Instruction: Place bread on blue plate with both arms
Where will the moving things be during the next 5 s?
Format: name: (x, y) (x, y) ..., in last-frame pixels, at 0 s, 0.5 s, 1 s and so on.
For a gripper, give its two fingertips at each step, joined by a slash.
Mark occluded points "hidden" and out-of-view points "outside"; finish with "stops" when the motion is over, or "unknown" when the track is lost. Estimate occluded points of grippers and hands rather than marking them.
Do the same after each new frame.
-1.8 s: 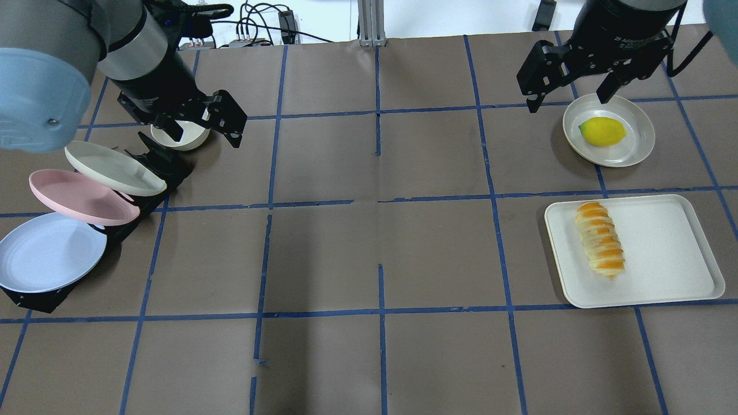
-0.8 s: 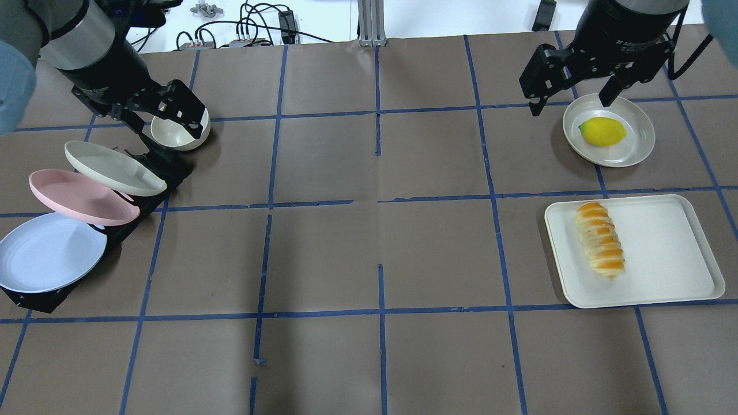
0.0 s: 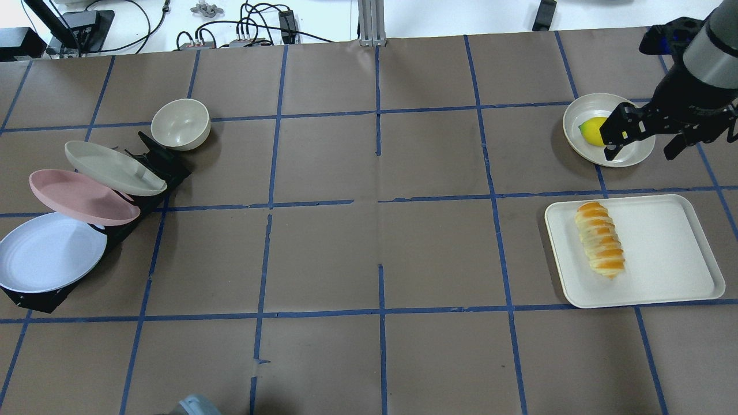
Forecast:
blue plate: (51, 252) (51, 252) (51, 252) (51, 252) (51, 252) (35, 252) (15, 252) (14, 242) (80, 210) (209, 194) (283, 215)
robot's left gripper: outside outside outside (4, 235)/(16, 245) (19, 235)/(29, 244) (22, 228)/(24, 229) outside outside (29, 173)/(31, 173) (178, 162)/(180, 162) (243, 190)/(245, 191)
robot's right gripper: (609, 155)/(665, 155) (596, 196)/(648, 196) (582, 222)/(630, 219) (578, 234)/(622, 226) (590, 233)/(632, 223) (591, 226)/(633, 218) (590, 224)/(632, 220) (585, 229)/(627, 226) (580, 236)/(621, 233) (580, 237)/(614, 234) (592, 237)/(599, 236)

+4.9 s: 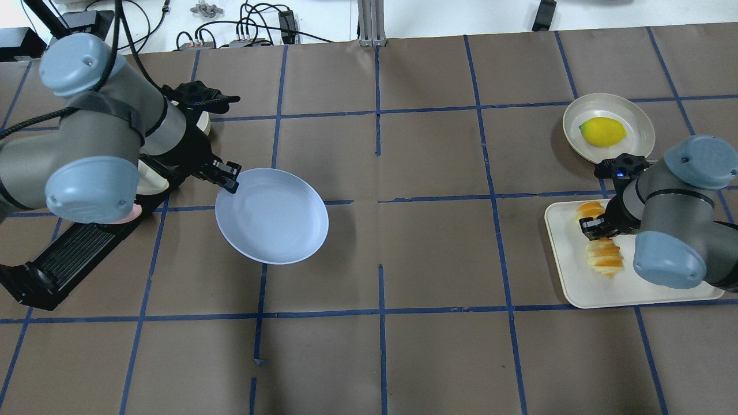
blue plate: (272, 216) (326, 211) (378, 207) (380, 215) stops
long bread roll: (600, 237) (613, 222) (627, 206) (674, 187) (653, 170) (549, 162) (474, 171) (441, 186) (408, 202) (386, 213) (385, 217)
robot's left gripper: (232, 187)/(234, 188) (288, 198)/(290, 198) (334, 193)/(336, 193) (329, 192)/(343, 193) (255, 193)/(295, 203) (169, 182)/(212, 187) (120, 153)/(171, 160) (122, 165)/(178, 169) (136, 164)/(194, 165) (140, 164)/(197, 163) (141, 170)/(198, 169)
robot's right gripper: (591, 237)/(600, 236) (599, 229)/(604, 228) (620, 203)/(626, 203) (662, 185)/(669, 184) (653, 170)/(662, 169) (536, 155)/(545, 154) (454, 172)/(461, 171) (415, 194)/(421, 192) (391, 211)/(398, 209) (382, 216)/(389, 213) (378, 219)/(396, 211)

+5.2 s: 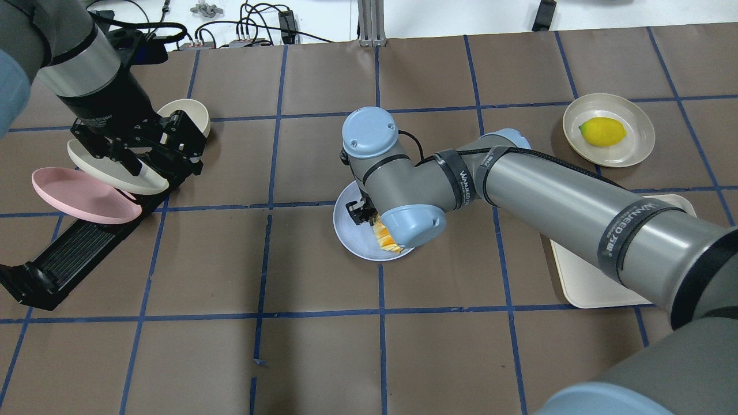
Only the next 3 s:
robot's left gripper: (141, 171)/(198, 171) (142, 172)/(198, 171) (142, 172)/(199, 170) (153, 173)/(210, 169) (170, 167)/(228, 164) stops
robot's right gripper: (373, 220)/(402, 207) (372, 204)/(411, 189) (426, 149)/(472, 128) (533, 103)/(588, 82) (593, 92)/(661, 84) (562, 112)/(629, 105) (543, 126)/(608, 116)

